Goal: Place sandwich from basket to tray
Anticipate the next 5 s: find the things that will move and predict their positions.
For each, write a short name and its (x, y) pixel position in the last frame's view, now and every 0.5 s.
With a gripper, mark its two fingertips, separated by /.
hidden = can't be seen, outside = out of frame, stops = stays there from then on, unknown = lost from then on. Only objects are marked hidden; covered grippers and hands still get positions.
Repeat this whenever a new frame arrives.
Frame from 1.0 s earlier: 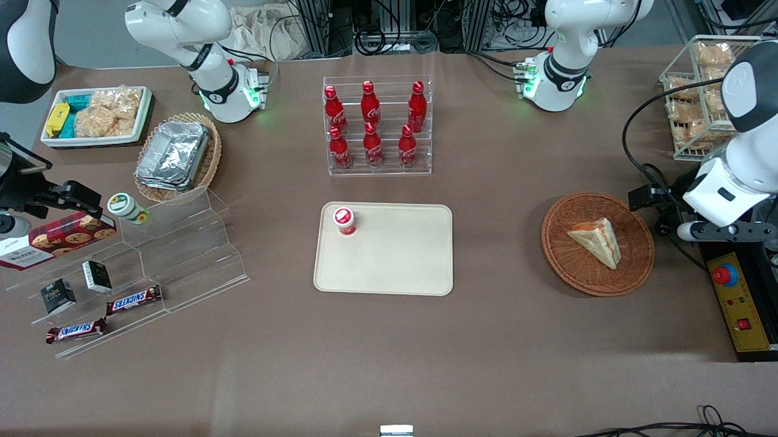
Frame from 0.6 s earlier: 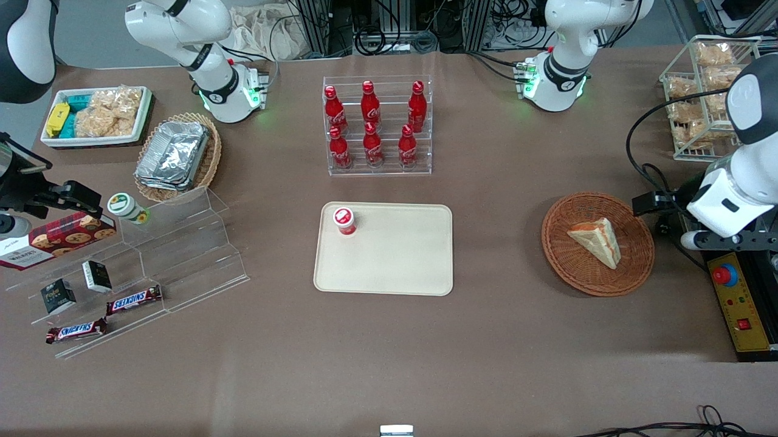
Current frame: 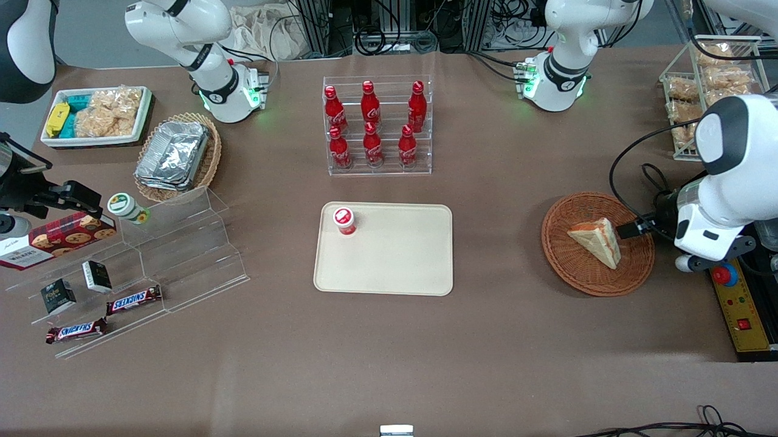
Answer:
triangular sandwich: (596, 240) (596, 240) (596, 240) (596, 240) (596, 240) (588, 246) (576, 254) (526, 253) (476, 253) hidden hidden
gripper: (621, 235)/(657, 221) (613, 244)/(642, 223) (602, 253)/(622, 227) (603, 250)/(620, 224) (598, 246)/(609, 229) (604, 246)/(609, 238) (582, 252)/(588, 247) (534, 240)/(541, 237) (479, 235)/(487, 234) (441, 243)/(448, 243) (431, 247)/(439, 247)

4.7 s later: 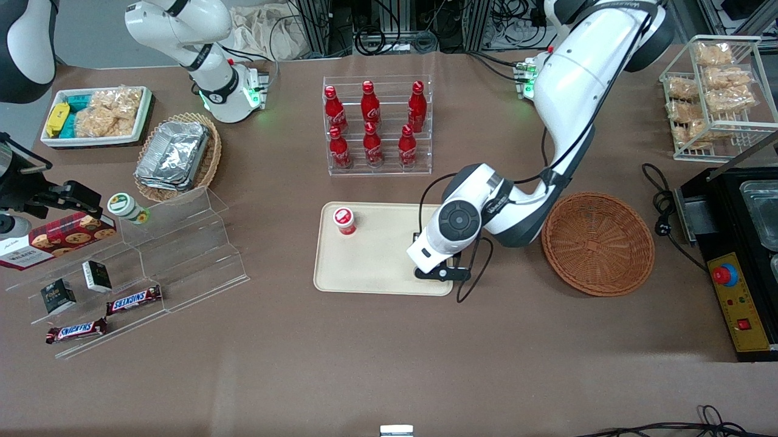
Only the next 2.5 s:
gripper: (433, 247)/(439, 247) (426, 251)/(441, 251) (434, 266)/(470, 262) (488, 278)/(527, 267) (542, 260)/(581, 245) (566, 233)/(608, 222)

